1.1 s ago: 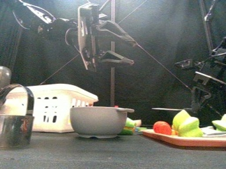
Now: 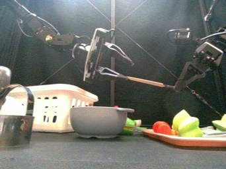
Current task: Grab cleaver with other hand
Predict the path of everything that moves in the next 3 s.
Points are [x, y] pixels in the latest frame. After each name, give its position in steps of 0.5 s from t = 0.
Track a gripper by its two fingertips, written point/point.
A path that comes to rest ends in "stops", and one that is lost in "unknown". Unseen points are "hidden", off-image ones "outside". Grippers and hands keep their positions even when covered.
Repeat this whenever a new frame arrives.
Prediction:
knife with dark handle: [153, 83] [151, 81] [151, 80] [151, 81] [152, 83] [151, 83] [151, 89]
left gripper: [133, 64]/[128, 78] [132, 70]/[125, 84] [131, 72]/[126, 84] [132, 74]/[130, 81] [133, 76]/[132, 78] stops
right gripper: [178, 91]/[176, 88] [177, 90]/[175, 87] [176, 89]/[174, 86] [176, 90]/[174, 87] [176, 90]/[174, 87] [175, 90]/[173, 87] [171, 88]/[167, 85]

